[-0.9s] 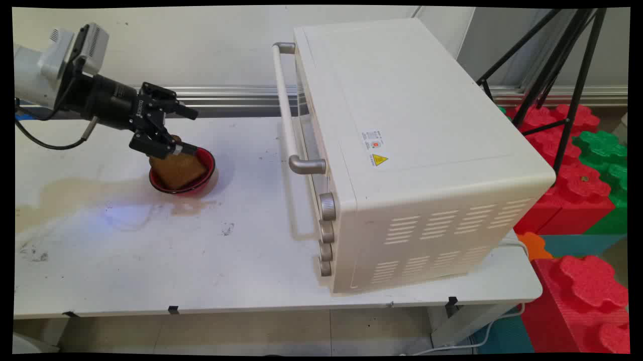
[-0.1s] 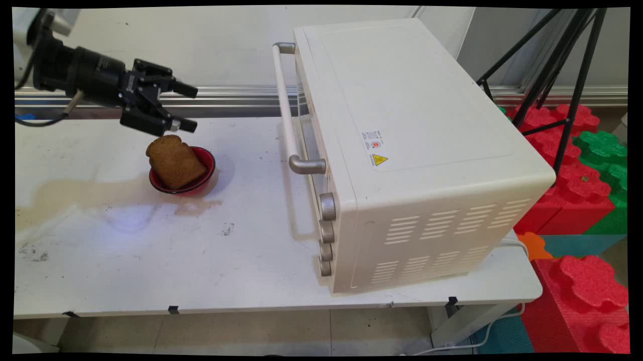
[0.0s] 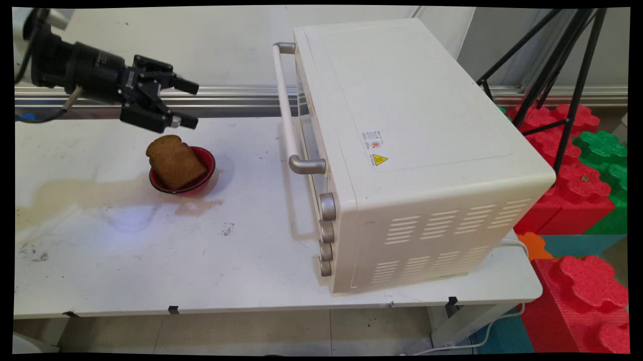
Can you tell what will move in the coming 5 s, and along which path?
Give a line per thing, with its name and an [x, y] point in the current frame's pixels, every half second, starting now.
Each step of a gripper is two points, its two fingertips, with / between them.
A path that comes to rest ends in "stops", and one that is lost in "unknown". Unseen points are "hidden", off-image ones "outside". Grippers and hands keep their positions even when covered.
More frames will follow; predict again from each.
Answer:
black robot gripper: [197, 89]/[196, 124] [207, 59]/[207, 91] [221, 38]/[222, 70] [241, 38]/[244, 70] [258, 45]/[264, 76] [269, 54]/[276, 85] [277, 59]/[284, 91] [286, 66]/[292, 90] [296, 79]/[299, 83] [299, 88]/[302, 85] [295, 95]/[299, 90]

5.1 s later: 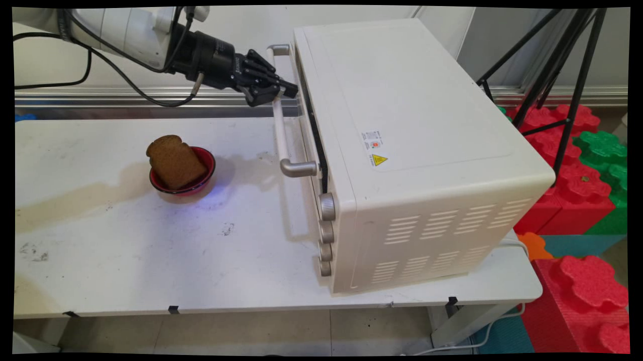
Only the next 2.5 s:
glass oven door with handle: [302, 138] [292, 142] [280, 151] [269, 160] [262, 169] [256, 176]
black robot gripper: [293, 96]/[297, 90] [277, 107]/[281, 100] [260, 129]/[267, 120] [245, 149]/[254, 140] [233, 165]/[241, 157] [222, 180]/[230, 173]

